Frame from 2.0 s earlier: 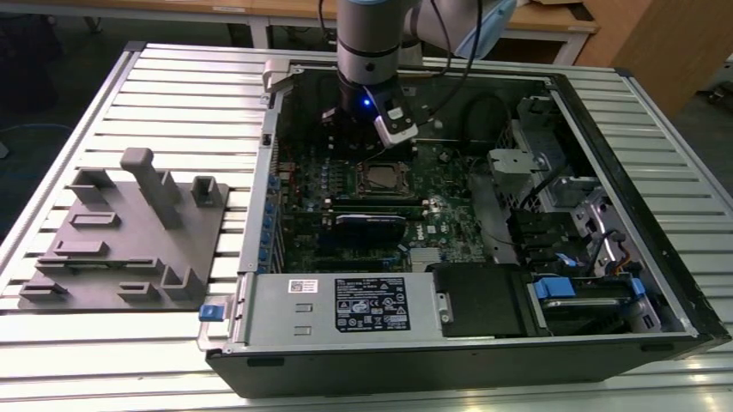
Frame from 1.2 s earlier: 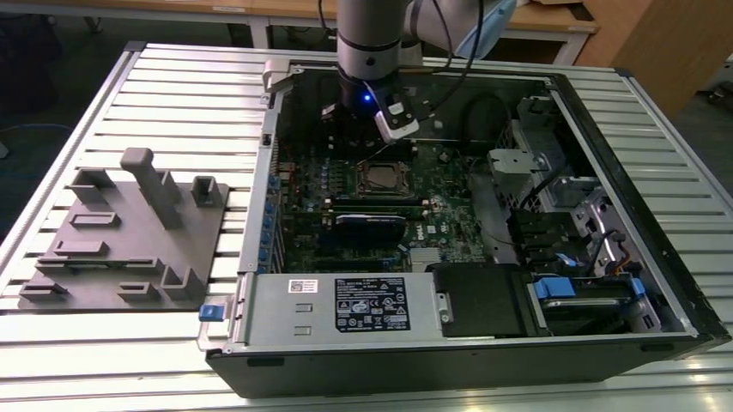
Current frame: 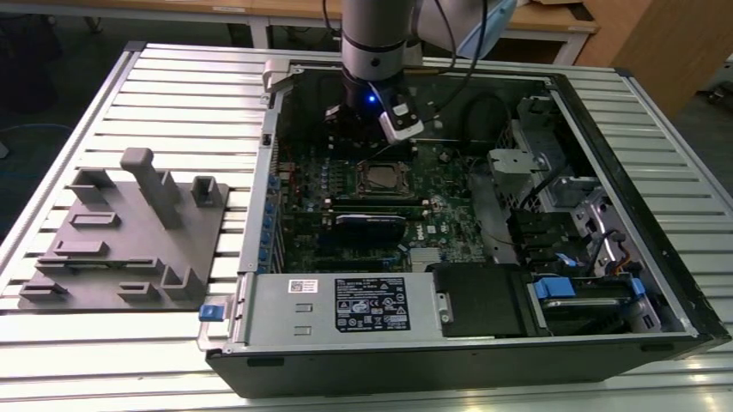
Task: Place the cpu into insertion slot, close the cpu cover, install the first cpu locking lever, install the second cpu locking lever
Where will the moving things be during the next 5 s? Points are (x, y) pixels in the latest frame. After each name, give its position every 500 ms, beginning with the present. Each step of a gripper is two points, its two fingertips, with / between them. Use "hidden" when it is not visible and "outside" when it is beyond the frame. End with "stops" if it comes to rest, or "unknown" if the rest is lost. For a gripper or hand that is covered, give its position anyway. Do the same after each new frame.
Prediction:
gripper: (364, 164)/(364, 164) (367, 164)/(366, 164) (368, 163)/(368, 163) (371, 163)/(371, 163) (374, 163)/(373, 163) (376, 163)/(375, 163) (378, 164)/(377, 164) stops

